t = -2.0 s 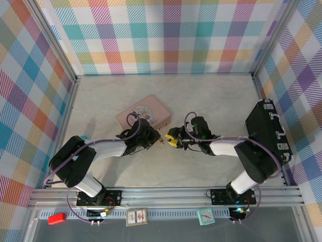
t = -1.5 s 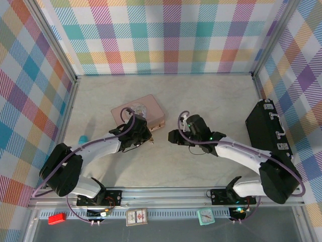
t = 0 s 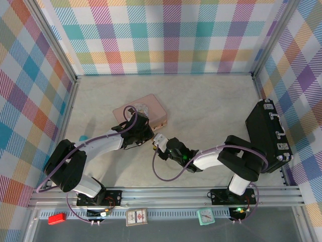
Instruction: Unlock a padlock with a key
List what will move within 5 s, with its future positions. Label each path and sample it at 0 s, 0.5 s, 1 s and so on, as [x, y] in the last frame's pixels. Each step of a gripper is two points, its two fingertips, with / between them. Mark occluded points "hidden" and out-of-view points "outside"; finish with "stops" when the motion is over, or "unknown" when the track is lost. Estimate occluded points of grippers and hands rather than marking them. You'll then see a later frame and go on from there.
robot's left gripper: [150, 133]/[151, 133] [150, 133]/[151, 133] [150, 133]/[151, 132] [151, 132]/[152, 132] [153, 131]/[153, 131] [152, 134]/[157, 132] [149, 135]/[155, 132] [146, 134]/[152, 131] [139, 128]/[145, 125] [113, 124]/[120, 119] [116, 127]/[123, 122]
robot's right gripper: [156, 143]/[159, 139] [156, 140]/[158, 138] [156, 140]/[157, 139] [158, 139]/[158, 139] [159, 139]/[159, 139] [159, 141]/[159, 141] [160, 142]/[160, 141] [160, 141]/[163, 141] [159, 135]/[163, 134] [153, 130]/[157, 128] [154, 135]/[157, 133]

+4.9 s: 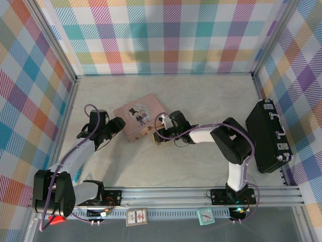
brass padlock: [156, 139] [155, 139] [153, 140] [153, 140] [153, 140] [153, 138] [153, 136] [154, 134] [156, 133] [161, 132] [169, 135]
small silver key: [159, 144] [157, 145] [154, 146] [154, 147] [152, 147] [150, 145] [150, 142] [151, 139] [152, 137] [156, 136] [164, 140]
robot's left gripper: [114, 127]/[121, 122] [119, 128]/[126, 124] [120, 128]/[126, 124] [120, 128]/[126, 124] [123, 131]/[129, 126] [127, 132]/[133, 127] stops
robot's right gripper: [154, 135]/[158, 133] [152, 134]/[155, 133] [150, 132]/[152, 131] [151, 131]/[151, 131] [155, 130]/[155, 130] [156, 129]/[156, 129] [158, 127]/[158, 127] [160, 125]/[160, 126] [163, 124]/[163, 124] [167, 123]/[167, 123] [173, 124]/[173, 124]

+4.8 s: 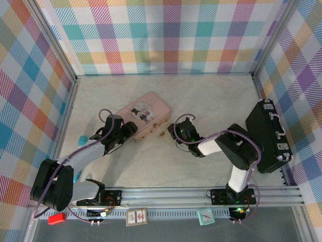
brass padlock: [164, 132] [176, 140] [188, 152] [196, 163] [197, 165] [195, 164] stops
small silver key: [159, 136] [172, 146] [187, 159] [196, 171] [198, 173] [196, 172] stops
robot's left gripper: [126, 132]/[134, 126] [122, 129]/[131, 124] [115, 132]/[125, 127] [111, 131]/[122, 127] [109, 132]/[120, 128] [108, 132]/[120, 128] [108, 132]/[120, 128] [100, 122]/[117, 116] [82, 124]/[99, 115] [80, 126]/[96, 117] [89, 123]/[106, 117]
robot's right gripper: [171, 125]/[171, 125] [179, 128]/[179, 129] [192, 142]/[192, 142] [200, 155]/[200, 155] [198, 156]/[198, 156] [195, 156]/[196, 156] [192, 153]/[197, 153] [192, 115]/[209, 112] [208, 113]/[227, 111] [211, 113]/[230, 112] [214, 115]/[232, 115]

